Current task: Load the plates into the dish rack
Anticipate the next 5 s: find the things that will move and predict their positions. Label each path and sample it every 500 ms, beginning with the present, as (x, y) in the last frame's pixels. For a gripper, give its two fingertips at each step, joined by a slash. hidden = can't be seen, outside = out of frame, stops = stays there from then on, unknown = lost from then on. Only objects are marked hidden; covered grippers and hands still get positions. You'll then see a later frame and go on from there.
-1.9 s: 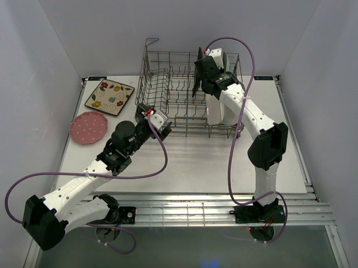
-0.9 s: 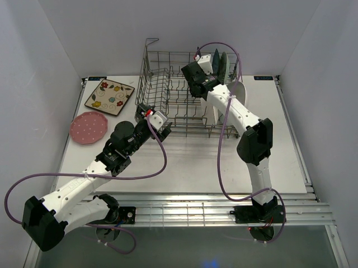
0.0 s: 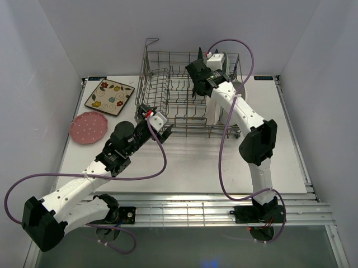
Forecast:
robot's left gripper: (158, 108)/(173, 124) (158, 110)/(173, 125) (158, 110)/(173, 126) (158, 110)/(173, 126) (158, 110)/(173, 126) (157, 110)/(172, 126) (157, 110)/(172, 126) (156, 109)/(172, 125) (144, 102)/(162, 116) (125, 94)/(146, 104) (101, 95)/(122, 100)
robot's right gripper: (221, 91)/(222, 91) (220, 90)/(221, 90) (218, 90)/(219, 90) (212, 90)/(221, 90) (210, 89)/(220, 88) (208, 80)/(218, 79) (208, 81)/(218, 80) (212, 81)/(224, 81) (210, 96)/(222, 96) (211, 107)/(223, 106) (213, 108)/(225, 107)

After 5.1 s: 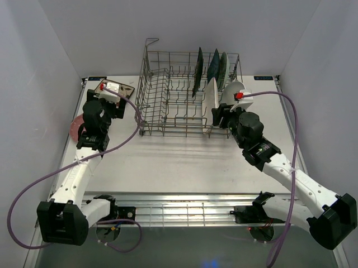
pink polka-dot plate: (88, 127) (88, 127) (88, 127) (88, 127) (88, 127) (88, 127) (88, 127) (88, 128) (91, 129) (95, 126) (98, 117)
robot's left gripper: (98, 96)/(119, 101) (91, 112)/(110, 115) (96, 122)/(113, 126) (97, 124)/(113, 129) (97, 125)/(111, 130) (99, 127)/(109, 132) (102, 131)/(105, 133) (103, 132)/(104, 132) (106, 131)/(107, 131) (109, 125)/(110, 125) (109, 114)/(110, 115)
robot's right gripper: (213, 108)/(225, 107) (214, 110)/(226, 108) (212, 112)/(224, 109) (215, 114)/(227, 112) (214, 114)/(227, 112) (214, 115)/(227, 112) (214, 115)/(226, 113) (214, 116)/(226, 114) stops

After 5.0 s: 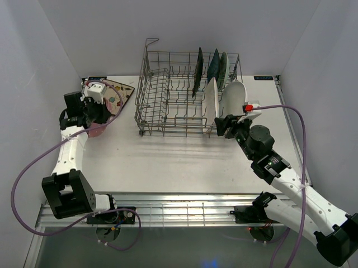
pink polka-dot plate: (98, 117) (98, 102) (104, 85) (109, 68) (118, 57) (142, 51) (158, 50) (168, 52) (178, 54) (180, 52) (183, 50)
robot's left gripper: (109, 113)/(110, 114) (107, 96)/(108, 96) (105, 75)/(106, 75) (110, 60)/(111, 61) (117, 53)/(117, 53) (140, 47)/(141, 47) (157, 44)/(157, 44) (167, 44)/(168, 44) (176, 50)/(176, 50) (179, 48)/(179, 48) (181, 47)/(182, 47)

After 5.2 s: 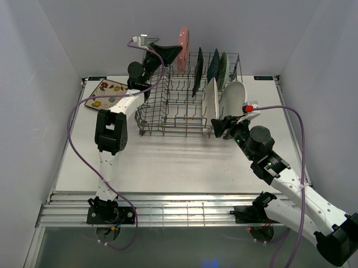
pink polka-dot plate: (183, 50) (183, 51) (183, 53) (182, 57) (181, 63) (180, 63) (181, 63) (181, 64) (183, 59) (184, 55) (182, 63)
robot's left gripper: (181, 47)/(182, 47) (181, 48)/(182, 48) (181, 49)/(182, 49) (186, 53)/(186, 53) (185, 56)/(186, 56) (184, 57)/(184, 56) (186, 54)/(187, 54) (186, 55)/(187, 54) (186, 49)/(187, 49) (185, 42)/(185, 42) (184, 52)/(185, 52)

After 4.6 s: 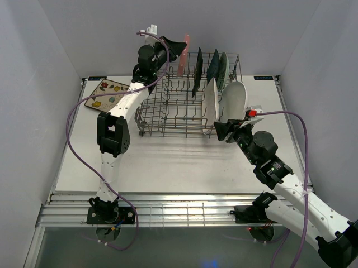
pink polka-dot plate: (183, 55) (181, 65) (183, 65) (184, 65) (184, 64) (184, 65) (183, 64) (181, 65) (181, 70) stops
robot's left gripper: (185, 44)/(186, 43) (184, 53)/(185, 53) (185, 52)/(185, 52) (185, 52)/(186, 51) (185, 50)/(186, 50) (185, 52)/(186, 52) (183, 51)/(184, 51) (179, 51)/(180, 50) (180, 59)/(180, 59) (177, 59)/(185, 54) (178, 58)/(188, 54)

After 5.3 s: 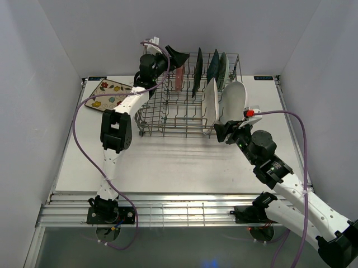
robot's left gripper: (178, 58)/(188, 55) (183, 60)/(193, 57) (183, 62)/(194, 61) (184, 64)/(195, 64) (175, 56)/(190, 60) (164, 49)/(182, 55) (139, 45)/(160, 52) (94, 70)/(117, 73) (76, 97)/(97, 94) (78, 118)/(88, 108) (85, 123)/(88, 113)
robot's right gripper: (215, 124)/(227, 121) (217, 124)/(229, 121) (218, 124)/(230, 121) (217, 124)/(230, 121) (216, 124)/(229, 121) (216, 124)/(229, 122) (216, 126)/(229, 123) (215, 128)/(227, 124) (212, 130)/(224, 126) stops

